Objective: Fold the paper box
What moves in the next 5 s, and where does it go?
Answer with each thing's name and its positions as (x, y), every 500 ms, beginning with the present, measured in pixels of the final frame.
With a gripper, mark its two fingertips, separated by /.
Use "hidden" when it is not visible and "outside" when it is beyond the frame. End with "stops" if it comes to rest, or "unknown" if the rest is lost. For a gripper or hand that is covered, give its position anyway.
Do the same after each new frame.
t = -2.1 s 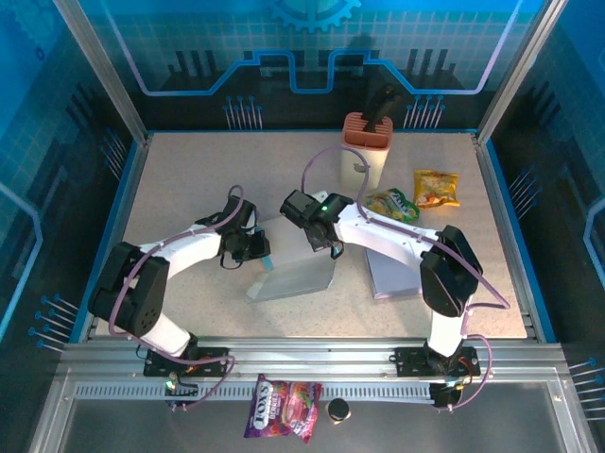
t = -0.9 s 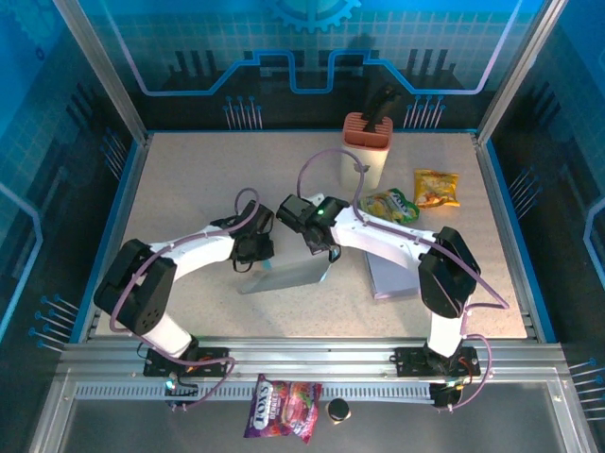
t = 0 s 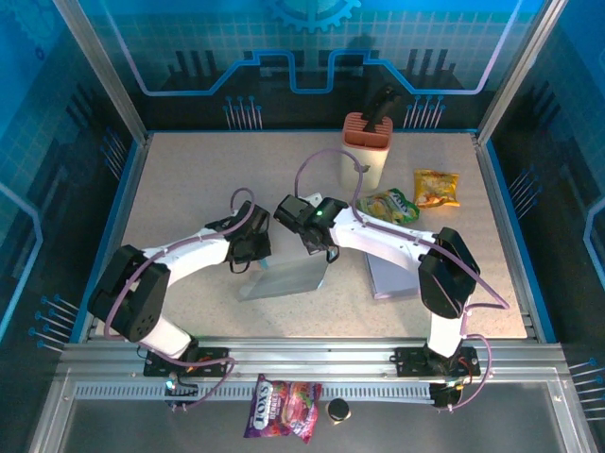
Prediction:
blue paper box: (289, 257) (291, 261) (291, 260) (291, 260) (290, 259) (290, 258) (290, 258) (291, 260) (294, 260) (306, 251) (313, 252)
robot's left gripper: (259, 251)/(260, 251) (251, 248)/(262, 245) (254, 249)/(263, 247) (258, 251)/(258, 251) (257, 251)/(257, 251) (254, 253)/(260, 251) (260, 252)/(260, 252) (257, 255)/(260, 254) (249, 245)/(267, 239) (227, 208)/(243, 200) (236, 264)/(245, 258)
robot's right gripper: (328, 234)/(328, 234) (327, 235)/(328, 234) (327, 235)/(328, 235) (326, 234)/(327, 234) (325, 233)/(326, 233) (326, 233)/(326, 233) (325, 234)/(326, 233) (325, 235)/(326, 234) (330, 241)/(330, 241) (353, 252)/(353, 253) (347, 278)/(347, 278)

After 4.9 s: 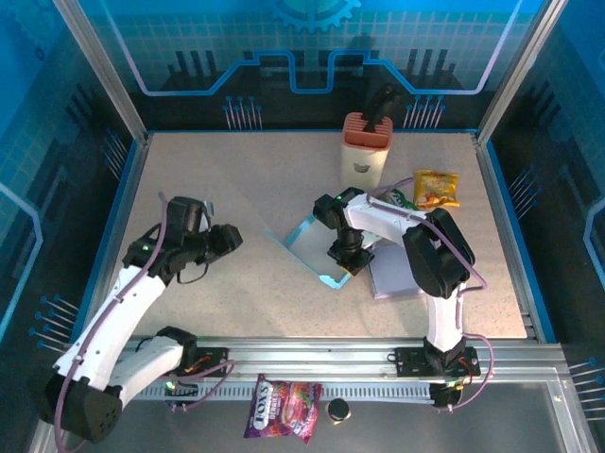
blue paper box: (317, 250) (302, 256) (300, 258) (300, 258) (297, 256) (289, 251) (282, 254) (282, 254) (282, 253) (283, 251) (284, 245)
lavender paper box: (405, 269) (395, 264) stops
robot's left gripper: (229, 245)/(239, 239) (257, 276)/(264, 269) (261, 269)/(268, 262) (261, 271)/(265, 265) (265, 267)/(269, 261) (282, 231)/(285, 226) (273, 196)/(281, 188) (227, 222)/(242, 216) (233, 260)/(251, 257) (239, 252)/(250, 251) (246, 246)/(247, 246)
robot's right gripper: (353, 274)/(354, 274) (328, 290)/(329, 290) (315, 265)/(326, 275) (336, 237)/(337, 238) (330, 255)/(331, 256) (309, 277)/(314, 278) (311, 255)/(320, 258) (320, 229)/(338, 218) (315, 232)/(329, 217) (308, 221)/(319, 208) (312, 213)/(314, 211)

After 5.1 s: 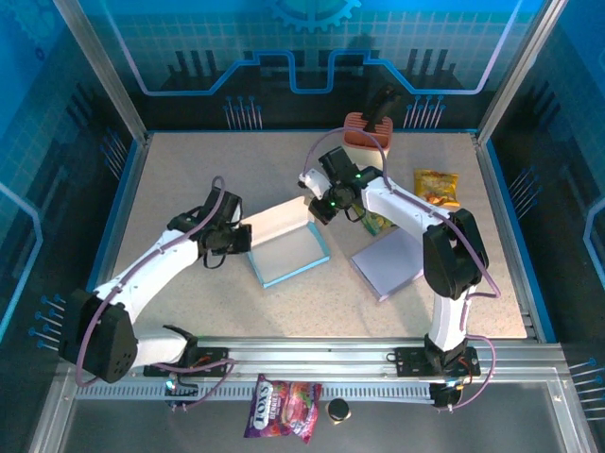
blue paper box: (285, 243) (285, 239) (278, 224) (281, 224) (280, 229) (282, 232) (285, 236) (287, 238) stops
robot's left gripper: (246, 244)/(246, 244) (247, 236)/(247, 236) (245, 208)/(245, 208) (250, 212)/(250, 212) (249, 226)/(250, 226) (251, 230)/(251, 230) (253, 233)/(253, 233) (254, 237)/(254, 237) (255, 237)/(255, 237) (250, 240)/(259, 238) (241, 244)/(257, 238)
robot's right gripper: (314, 211)/(314, 211) (315, 208)/(316, 208) (310, 198)/(311, 198) (312, 203)/(313, 203) (314, 218)/(315, 218) (310, 229)/(331, 228) (318, 228)/(333, 244) (296, 217)/(302, 235) (298, 219)/(299, 225) (301, 221)/(301, 222) (306, 237)/(306, 238)

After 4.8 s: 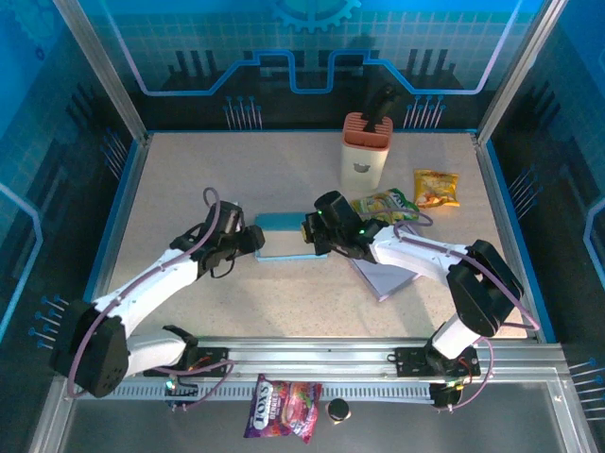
blue paper box: (290, 237) (291, 240) (292, 242) (292, 242) (292, 243) (293, 246) stops
robot's left gripper: (245, 241)/(259, 237) (239, 245)/(253, 237) (252, 251)/(262, 244) (257, 249)/(262, 245) (251, 256)/(261, 250) (252, 254)/(261, 249) (255, 252)/(261, 249) (256, 251)/(264, 247) (256, 250)/(265, 245) (258, 251)/(267, 246) (262, 249)/(268, 246)
robot's right gripper: (304, 230)/(304, 230) (306, 243)/(306, 243) (308, 251)/(308, 252) (307, 252)/(307, 252) (307, 255)/(307, 256) (307, 259)/(308, 261) (317, 247)/(331, 262) (328, 233)/(345, 238) (326, 246)/(339, 247) (326, 246)/(336, 247) (326, 247)/(334, 248)

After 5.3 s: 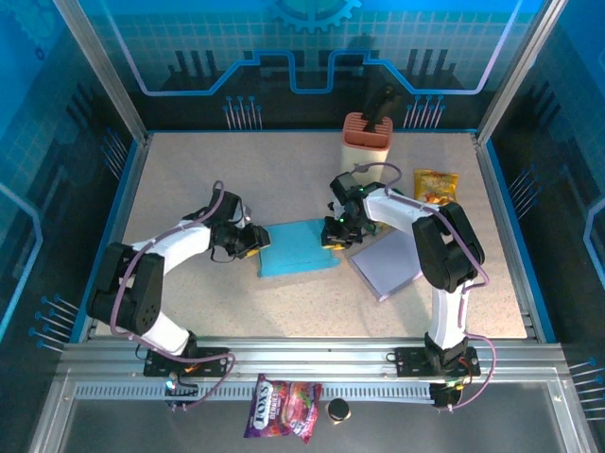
robot's left gripper: (259, 249)/(269, 244) (251, 254)/(263, 248) (258, 255)/(264, 252) (260, 254)/(262, 253) (260, 254)/(262, 253) (262, 254)/(263, 253) (261, 254)/(261, 254) (258, 255)/(258, 255) (250, 252)/(258, 247) (271, 246)/(284, 262) (270, 252)/(280, 278)
robot's right gripper: (326, 247)/(331, 248) (324, 247)/(329, 248) (325, 247)/(329, 248) (323, 248)/(334, 250) (324, 248)/(330, 249) (318, 246)/(334, 248) (319, 236)/(337, 241) (309, 235)/(321, 240) (307, 231)/(312, 236) (315, 230)/(318, 238) (318, 237)/(322, 246)

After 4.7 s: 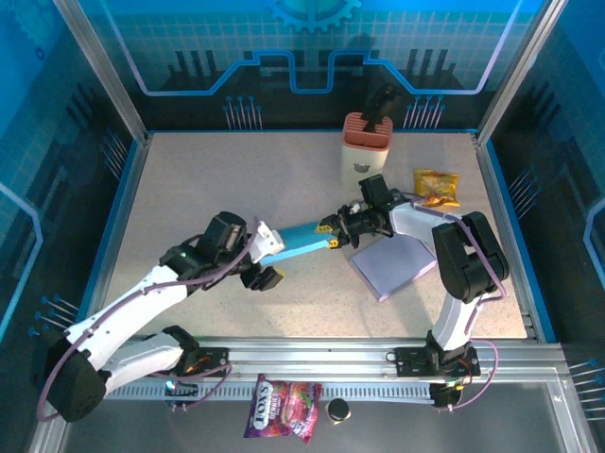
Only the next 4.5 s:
blue paper box: (295, 243) (298, 246) (300, 249) (302, 252) (298, 247) stops
robot's left gripper: (270, 252)/(282, 274) (269, 252)/(279, 278) (272, 255)/(279, 274) (279, 257)/(284, 270) (278, 252)/(284, 262) stops
robot's right gripper: (316, 234)/(320, 241) (319, 240)/(323, 248) (318, 249)/(322, 260) (322, 238)/(331, 260) (348, 214)/(357, 232) (319, 235)/(328, 247) (315, 233)/(322, 243) (315, 234)/(318, 239) (313, 232)/(317, 240) (337, 212)/(349, 213)

